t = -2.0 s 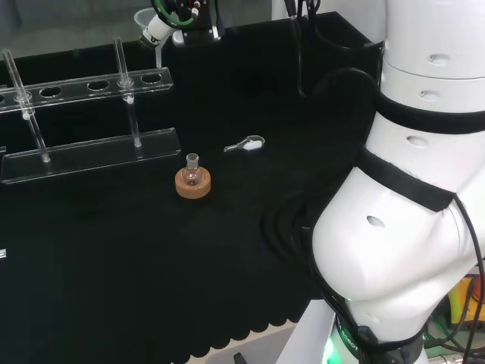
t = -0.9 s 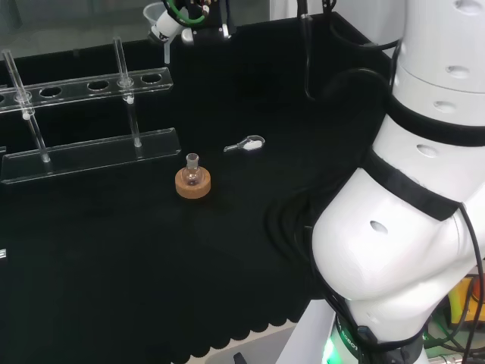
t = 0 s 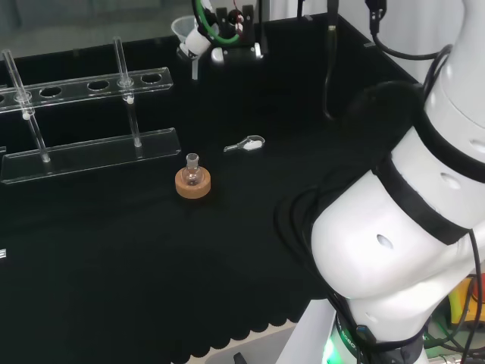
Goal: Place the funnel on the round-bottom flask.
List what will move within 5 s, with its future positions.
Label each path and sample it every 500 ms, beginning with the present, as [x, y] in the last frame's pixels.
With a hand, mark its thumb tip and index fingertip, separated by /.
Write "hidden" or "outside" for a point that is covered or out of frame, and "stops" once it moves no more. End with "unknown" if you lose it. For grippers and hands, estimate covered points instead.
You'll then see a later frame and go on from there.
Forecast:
translucent plastic funnel: [190, 40] [193, 56] [196, 72] [194, 86] [192, 99] [192, 108] [191, 116] stops
white and grey robot hand: [182, 55]/[195, 49] [185, 71]/[198, 65] [188, 88]/[202, 81] [186, 104]/[199, 96] [184, 119]/[197, 110] [183, 126]/[196, 118] [183, 134]/[196, 126] [182, 134]/[195, 127] stops

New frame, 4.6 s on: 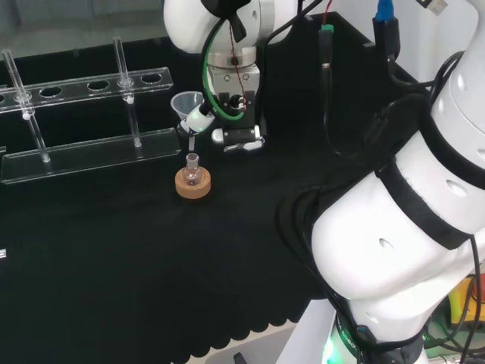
translucent plastic funnel: [189, 115] [187, 118] [186, 121] [185, 124] [186, 122] [187, 121] [189, 124] [190, 127] [192, 129] [192, 129] [191, 133]
white and grey robot hand: [180, 132]/[193, 124] [178, 135]/[192, 128] [177, 137]/[190, 131] [177, 140]/[189, 134] [177, 136]/[190, 132] [178, 136]/[191, 131] [179, 138]/[193, 134] [181, 140]/[194, 136] [183, 142]/[196, 139] [183, 143]/[196, 139] [182, 148]/[195, 142]

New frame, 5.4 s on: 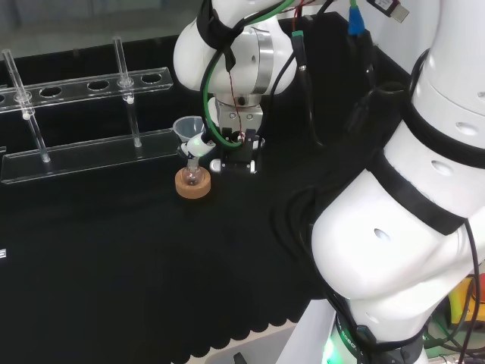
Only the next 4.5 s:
white and grey robot hand: [181, 153]/[195, 148] [180, 152]/[194, 148] [180, 154]/[193, 149] [178, 157]/[192, 151] [176, 160]/[192, 153] [173, 157]/[193, 152] [169, 151]/[193, 149] [163, 144]/[192, 143] [155, 138]/[191, 134] [149, 129]/[189, 121]

